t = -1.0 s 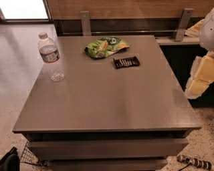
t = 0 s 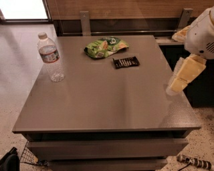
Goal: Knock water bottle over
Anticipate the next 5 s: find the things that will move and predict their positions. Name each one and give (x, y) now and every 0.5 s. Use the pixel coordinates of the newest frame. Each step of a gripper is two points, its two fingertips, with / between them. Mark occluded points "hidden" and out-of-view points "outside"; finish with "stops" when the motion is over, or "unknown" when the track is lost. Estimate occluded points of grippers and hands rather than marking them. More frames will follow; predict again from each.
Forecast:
clear plastic water bottle: (51, 58) (51, 58) (51, 58) (51, 58) (51, 58) (51, 58) (51, 58) (51, 58) (51, 58) (47, 60) (46, 61)
robot gripper with yellow fingers: (170, 92)/(174, 37) (134, 81)/(146, 37) (99, 64)/(119, 26) (86, 64)/(109, 28) (74, 66)/(97, 32) (62, 69)/(86, 37) (51, 73)/(74, 42) (43, 74)/(65, 45) (38, 70)/(57, 48) (38, 65)/(48, 53) (37, 65)/(47, 53)

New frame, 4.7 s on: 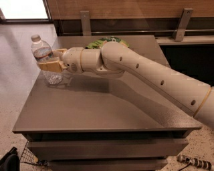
clear plastic water bottle: (46, 61) (45, 61) (48, 58) (52, 56) (57, 58) (61, 62) (64, 65) (68, 72) (68, 77) (68, 80) (68, 80)
robot gripper with yellow fingers: (38, 65)/(48, 53) (37, 65)/(47, 53) (40, 62)/(48, 52) (45, 61)/(52, 51) (51, 64)/(56, 54) (54, 68)/(59, 58) (57, 72)/(61, 61) (61, 78)/(65, 67) (62, 84)/(65, 73) (61, 88)/(64, 77) (61, 88)/(64, 77)

